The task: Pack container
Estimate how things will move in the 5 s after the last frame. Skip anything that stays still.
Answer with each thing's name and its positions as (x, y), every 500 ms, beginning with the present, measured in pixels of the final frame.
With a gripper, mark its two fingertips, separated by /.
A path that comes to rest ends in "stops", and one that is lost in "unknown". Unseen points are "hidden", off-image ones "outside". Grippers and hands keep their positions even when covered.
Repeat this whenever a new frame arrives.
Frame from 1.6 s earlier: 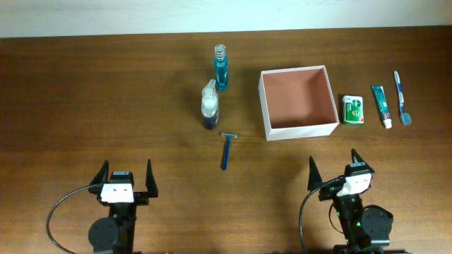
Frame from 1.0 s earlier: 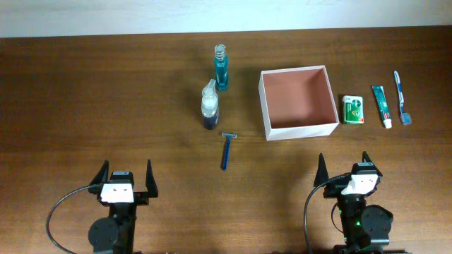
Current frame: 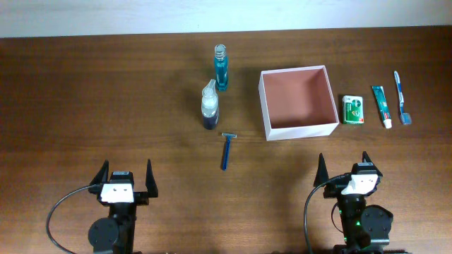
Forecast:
robot's left gripper: (109, 162)/(148, 161) (109, 162)/(148, 161) (109, 162)/(148, 161) (109, 162)/(148, 161) (109, 162)/(148, 161) (109, 162)/(148, 161) (109, 162)/(148, 161) (109, 162)/(148, 161) (111, 153)/(152, 156) (87, 137)/(144, 153) (135, 61)/(170, 89)

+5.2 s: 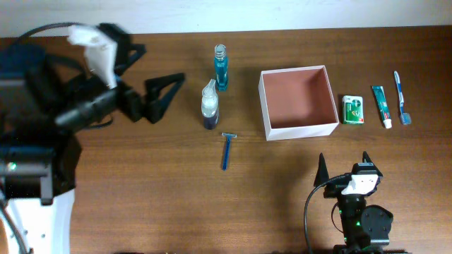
clear pump bottle with dark liquid: (210, 107) (210, 107) (210, 107) (210, 107) (210, 107) (210, 107) (209, 106) (208, 106) (207, 97) (220, 80) (274, 82)
robot's left gripper: (149, 49)/(184, 75) (190, 77)/(225, 100) (183, 81)/(219, 92) (188, 76)/(222, 84) (190, 91)/(222, 95) (192, 95)/(220, 98) (198, 93)/(217, 95) (202, 91)/(214, 93) (201, 92)/(211, 94) (220, 51)/(232, 53) (292, 42)/(300, 45)

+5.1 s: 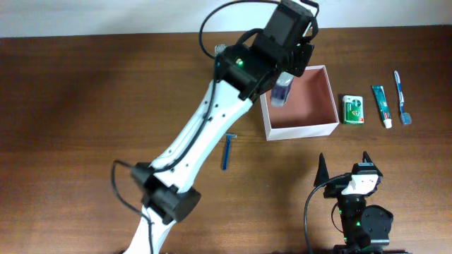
clear pump bottle with dark liquid: (285, 83) (287, 92) (284, 97) (275, 82) (275, 84) stops
blue mouthwash bottle: (221, 68) (221, 68) (221, 68) (221, 68) (221, 68) (221, 68) (221, 68) (221, 68) (221, 68) (222, 64) (240, 62)
robot's left gripper: (292, 43)/(300, 46) (293, 57)/(300, 59) (290, 64)/(297, 66) (276, 54)/(285, 56) (275, 56)/(286, 59) (275, 55)/(288, 58) (259, 29)/(278, 33) (211, 31)/(229, 33) (214, 51)/(230, 53) (218, 50)/(227, 51) (218, 26)/(228, 27)

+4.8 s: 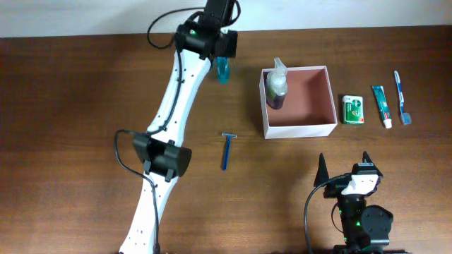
blue mouthwash bottle: (222, 61) (267, 63) (311, 65) (310, 80) hidden hidden hidden hidden (290, 87) stops
robot's left gripper: (218, 42)/(227, 43) (246, 10)/(258, 12) (310, 42)/(322, 47) (312, 60)/(322, 65) (299, 62)/(309, 66) (295, 68)/(304, 71) (291, 69)/(302, 73) (292, 58)/(307, 64) (270, 19)/(310, 32) (202, 51)/(241, 60) (141, 49)/(180, 49)

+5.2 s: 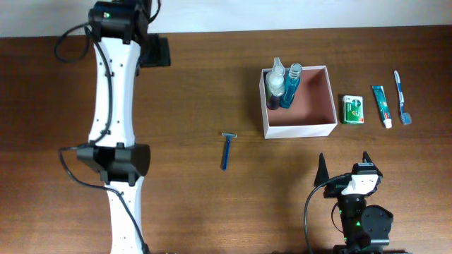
robot's left gripper: (124, 65)/(161, 62) (119, 76)/(155, 73) stops
robot's right gripper: (322, 155)/(360, 153) (322, 149)/(362, 143) (386, 109)/(446, 107) (393, 78)/(436, 78) (373, 91)/(405, 97) (360, 89)/(393, 94) (352, 93)/(385, 93) (346, 103)/(378, 102) (341, 111)/(372, 111) stops

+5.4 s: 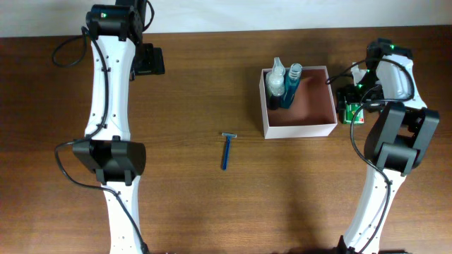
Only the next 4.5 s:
green soap pack: (352, 110) (355, 109) (363, 100) (359, 87) (337, 79) (317, 91) (309, 98) stops
robot's right gripper: (338, 111)/(368, 111) (344, 110)/(362, 110) (347, 113)/(361, 113) (359, 82)/(374, 83) (316, 72)/(330, 73) (311, 89)/(326, 91) (310, 94)/(328, 96) (347, 62)/(380, 67) (385, 75)/(419, 83) (371, 94)/(402, 97)

